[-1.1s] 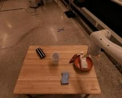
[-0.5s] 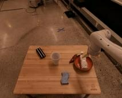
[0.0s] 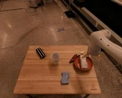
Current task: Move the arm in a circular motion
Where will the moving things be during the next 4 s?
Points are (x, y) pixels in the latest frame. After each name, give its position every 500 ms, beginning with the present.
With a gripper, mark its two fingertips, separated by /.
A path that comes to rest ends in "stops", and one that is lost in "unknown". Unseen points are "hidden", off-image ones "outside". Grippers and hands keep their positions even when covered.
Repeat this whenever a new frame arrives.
robot's right gripper: (96, 60)/(81, 58) (96, 60)/(82, 58) (96, 60)/(81, 58) (94, 56)/(80, 54) (86, 50)/(73, 49) (72, 48)/(60, 50) (59, 52)/(47, 58) (56, 63)/(46, 74) (68, 69)/(57, 79)

